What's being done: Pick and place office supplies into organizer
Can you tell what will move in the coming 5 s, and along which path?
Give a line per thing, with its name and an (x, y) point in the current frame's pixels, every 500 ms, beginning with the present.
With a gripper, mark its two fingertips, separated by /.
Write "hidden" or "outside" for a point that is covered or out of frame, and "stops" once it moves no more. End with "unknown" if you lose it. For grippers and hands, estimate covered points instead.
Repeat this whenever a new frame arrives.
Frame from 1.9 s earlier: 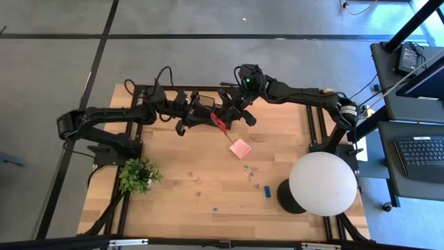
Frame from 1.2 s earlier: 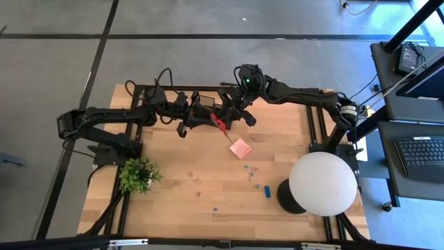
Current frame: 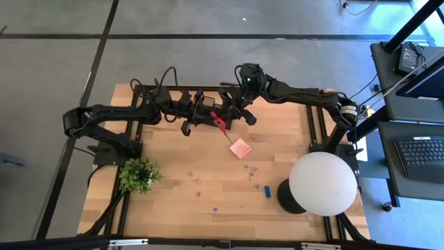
red-handled scissors: (221, 126) (221, 127) (220, 125) (220, 123) (213, 109) (207, 96) (206, 93) (204, 94) (203, 97) (201, 98) (199, 98)
robot's left gripper: (217, 114)/(215, 118) (215, 117)/(215, 118) (216, 116)/(215, 117) (214, 113)/(214, 113) (206, 83)/(206, 84) (195, 78)/(196, 79) (200, 84)/(201, 85) (198, 86)/(198, 87) (197, 89)/(197, 90) (196, 89)/(198, 91) (191, 82)/(192, 86)
robot's right gripper: (218, 122)/(215, 119) (218, 123)/(215, 119) (223, 122)/(216, 115) (223, 107)/(222, 99) (227, 105)/(229, 97) stops

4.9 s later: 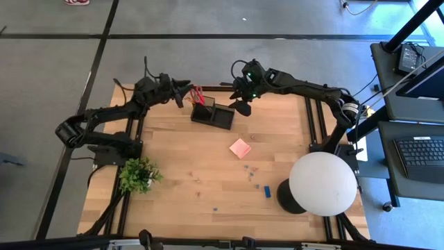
pink sticky note pad: (240, 149) (240, 149) (240, 149) (240, 149) (240, 149) (240, 149) (241, 148) (237, 139) (224, 119) hidden hidden
robot's left gripper: (191, 82)/(193, 85) (196, 105)/(195, 110) (200, 120)/(198, 125) stops
robot's right gripper: (229, 107)/(230, 99) (233, 120)/(232, 110) (242, 138)/(238, 128) (248, 150)/(242, 142) (246, 157)/(240, 150) (246, 159)/(241, 153) (244, 157)/(242, 155) (240, 147)/(240, 147) (224, 114)/(224, 114) stops

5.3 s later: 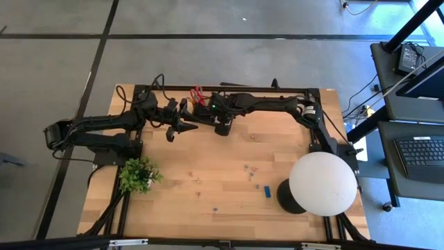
robot's left gripper: (200, 122)/(199, 127) (200, 122)/(199, 127) (200, 122)/(199, 127) (200, 122)/(199, 127) (200, 123)/(198, 128) (200, 124)/(199, 129) (200, 125)/(199, 129) (197, 133)/(197, 137) (195, 148)/(194, 152) (192, 161)/(189, 166) (193, 169)/(189, 173)
robot's right gripper: (220, 118)/(220, 118) (219, 119)/(219, 117) (219, 121)/(220, 115) (223, 123)/(224, 115) (238, 139)/(238, 131) (246, 134)/(249, 128) (238, 132)/(242, 126) (224, 132)/(226, 126) (226, 133)/(227, 126) (226, 132)/(228, 125) (229, 134)/(231, 127)

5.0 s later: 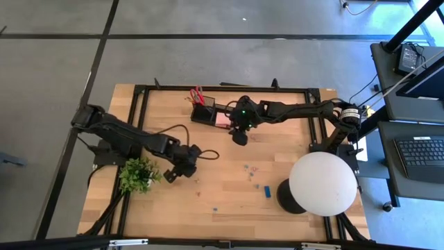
robot's left gripper: (193, 169)/(189, 173) (192, 171)/(188, 175) (191, 171)/(187, 175) (191, 172)/(187, 175) (192, 172)/(188, 175) (192, 173)/(189, 175) (192, 173)/(190, 175) (199, 158)/(197, 160) (203, 120)/(203, 122) (204, 116)/(205, 118) (203, 117)/(204, 119)
robot's right gripper: (229, 134)/(231, 127) (229, 134)/(231, 127) (228, 133)/(230, 127) (230, 135)/(232, 128) (237, 136)/(239, 130) stops

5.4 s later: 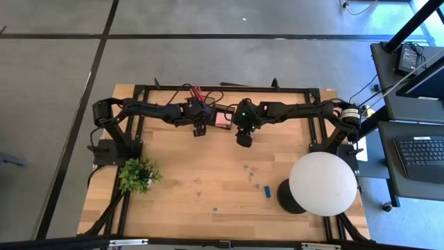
robot's left gripper: (203, 114)/(204, 117) (203, 113)/(204, 116) (205, 118)/(206, 122) (204, 156)/(202, 160) (203, 172)/(197, 176) (203, 179)/(197, 183) (202, 180)/(196, 183) (202, 178)/(196, 181) (202, 177)/(196, 180) (201, 179)/(195, 182) (200, 181)/(194, 184)

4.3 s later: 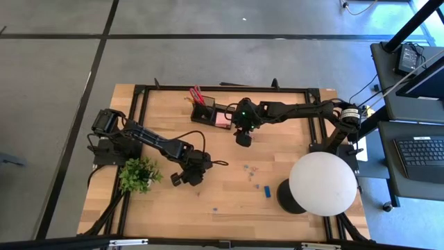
robot's left gripper: (201, 179)/(195, 183) (200, 180)/(195, 183) (200, 181)/(196, 184) (200, 181)/(197, 183) (200, 181)/(197, 183) (200, 179)/(198, 180) (208, 151)/(206, 153) (205, 119)/(205, 121) (202, 114)/(202, 116) stops

